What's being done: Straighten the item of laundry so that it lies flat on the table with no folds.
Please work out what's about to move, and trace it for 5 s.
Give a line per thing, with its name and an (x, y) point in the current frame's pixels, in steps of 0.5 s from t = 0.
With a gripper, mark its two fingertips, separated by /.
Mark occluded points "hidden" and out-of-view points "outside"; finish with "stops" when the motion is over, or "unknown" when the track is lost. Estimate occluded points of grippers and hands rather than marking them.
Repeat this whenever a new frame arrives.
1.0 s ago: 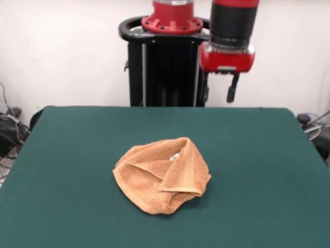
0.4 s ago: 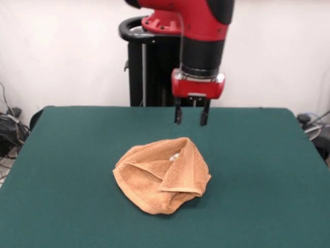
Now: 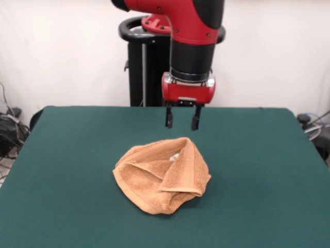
orange towel: (162, 175) (162, 175) (162, 175) (162, 175) (162, 176) (162, 177) (166, 173) (175, 166) (207, 155) (196, 152) (193, 114)
gripper: (193, 127)/(175, 126) (196, 132)/(178, 131) (198, 145)/(180, 144) (196, 164)/(178, 163) (192, 181)/(174, 179) (186, 181)/(171, 180) (188, 176)/(188, 176) (223, 140)/(223, 140) (237, 110)/(237, 110) (193, 94)/(193, 94) (189, 62)/(189, 62)

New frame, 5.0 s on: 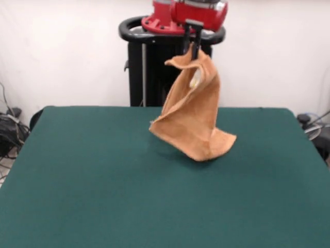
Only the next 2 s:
orange towel: (193, 110) (213, 113) (285, 101) (297, 91) (219, 140)
gripper: (191, 56)/(191, 56) (218, 52)/(218, 52) (311, 38)/(311, 38) outside (221, 74)/(221, 74)

